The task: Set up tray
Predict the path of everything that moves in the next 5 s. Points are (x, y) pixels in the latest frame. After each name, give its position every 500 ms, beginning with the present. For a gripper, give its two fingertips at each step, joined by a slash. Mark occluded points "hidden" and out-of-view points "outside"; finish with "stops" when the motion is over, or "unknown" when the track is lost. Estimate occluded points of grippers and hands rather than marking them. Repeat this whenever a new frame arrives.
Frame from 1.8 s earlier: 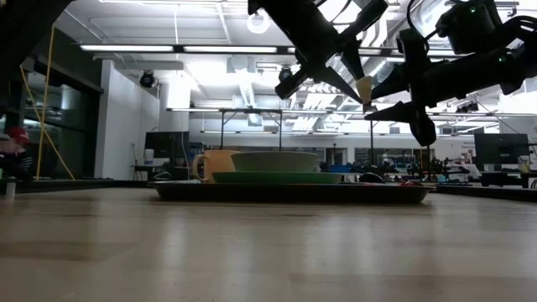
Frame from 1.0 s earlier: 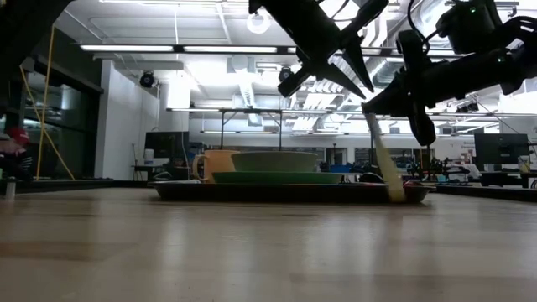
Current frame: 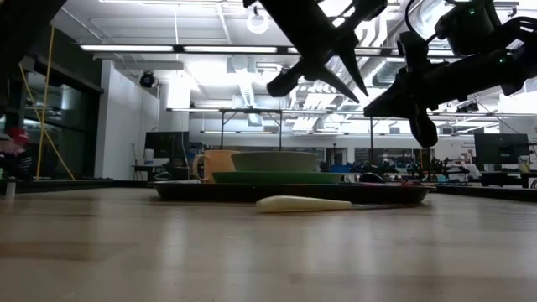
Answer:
robot's left gripper: (356, 100)/(366, 93) (335, 96)/(346, 87) (330, 95)/(341, 86) (326, 97)/(348, 77) (320, 132)/(358, 106) (317, 168)/(353, 154) (303, 191)/(335, 188) (298, 210)/(330, 209) (296, 217)/(328, 217) (303, 218)/(316, 218) (319, 216)/(329, 215)

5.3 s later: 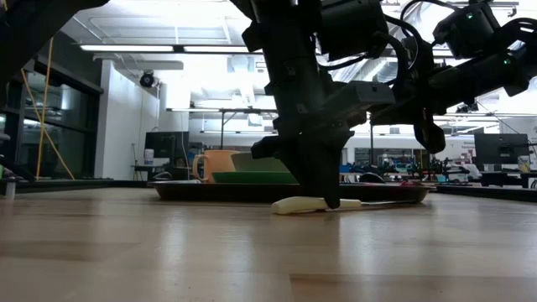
knife with cream handle: (336, 204) (342, 206) (337, 192) (336, 170) (326, 129) (321, 110) (325, 105) (336, 100) (345, 98) (347, 97) (351, 94)
robot's left gripper: (322, 216)/(330, 215) (328, 206)/(336, 204) (324, 184)/(332, 182) (317, 177)/(325, 175) (324, 122)/(332, 117) (307, 106)/(316, 101) (318, 105)/(327, 101) (332, 99)/(339, 96) (342, 99)/(348, 95) (343, 99)/(350, 96) (351, 95)/(358, 91)
robot's right gripper: (369, 119)/(369, 119) (370, 120)/(370, 120) (374, 128)/(374, 128) (375, 131)/(375, 131) (374, 128)/(374, 128) (372, 115)/(372, 115) (376, 121)/(376, 121) (379, 122)/(379, 123) (370, 109)/(373, 121) (366, 97)/(370, 113) (363, 88)/(366, 104)

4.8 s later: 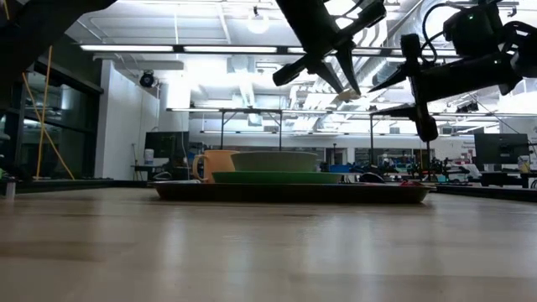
knife with cream handle: (348, 96) (351, 94) (347, 96) (346, 98) (357, 119) (370, 132) (385, 139) (395, 139) (389, 135) (381, 146) (381, 163)
robot's left gripper: (349, 96)/(356, 92) (352, 94)/(359, 90) (349, 96)/(355, 93) (348, 97)/(354, 93) (349, 97)/(363, 88) (349, 97)/(366, 86) (353, 95)/(369, 83) (356, 89)/(372, 78) (352, 50)/(367, 36) (341, 50)/(355, 38) (333, 53)/(347, 43)
robot's right gripper: (365, 93)/(369, 110) (357, 92)/(360, 106) (355, 93)/(356, 103) (355, 97)/(355, 98) (356, 100)/(356, 100) (358, 103)/(358, 103) (370, 118)/(370, 118) (379, 117)/(379, 117) (365, 104)/(365, 104) (356, 129)/(356, 129) (358, 141)/(358, 141)

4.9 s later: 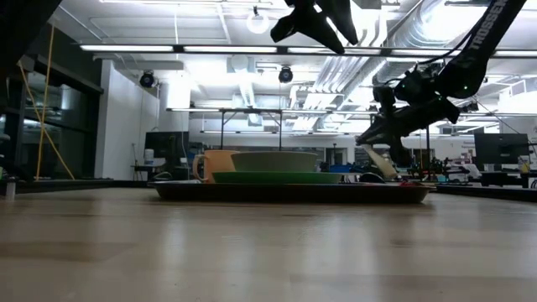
knife with cream handle: (380, 162) (382, 167) (379, 170) (377, 173) (371, 177) (375, 183) stops
robot's left gripper: (339, 51)/(353, 40) (319, 47)/(331, 38) (301, 60)/(312, 50) (269, 57)/(278, 44) (263, 66)/(272, 53) (260, 68)/(270, 55) (254, 74)/(264, 62) (253, 76)/(262, 63) (251, 78)/(260, 66) stops
robot's right gripper: (356, 140)/(356, 140) (359, 142)/(359, 142) (360, 145)/(360, 145) (357, 154)/(357, 154) (355, 163)/(355, 163) (356, 159)/(356, 159) (374, 172)/(377, 176) (361, 173)/(366, 178) (358, 174)/(363, 178) (354, 173)/(359, 177) (352, 178)/(357, 182)

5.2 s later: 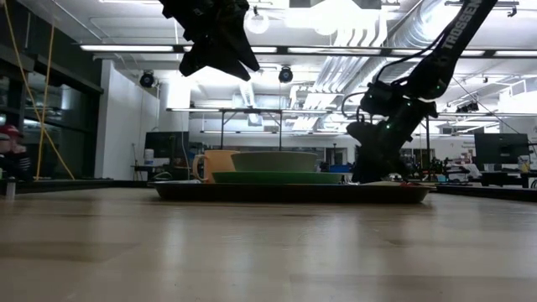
robot's right gripper: (352, 181)/(357, 185) (352, 182)/(356, 184) (353, 182)/(356, 184) (354, 183)/(355, 184) (354, 183)/(354, 183) (353, 181)/(353, 181) (348, 172)/(348, 172) (349, 173)/(353, 175) (348, 181)/(354, 183) (350, 181)/(352, 182) (350, 189)/(352, 190)

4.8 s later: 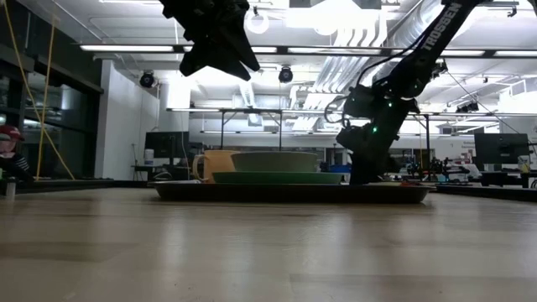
robot's right gripper: (350, 188)/(353, 189) (346, 184)/(347, 184) (349, 186)/(349, 186) (351, 186)/(351, 186) (353, 180)/(353, 180) (348, 173)/(348, 173) (350, 171)/(350, 171) (350, 173)/(357, 176) (355, 178)/(361, 180) (362, 188)/(369, 189) (365, 189)/(369, 189)

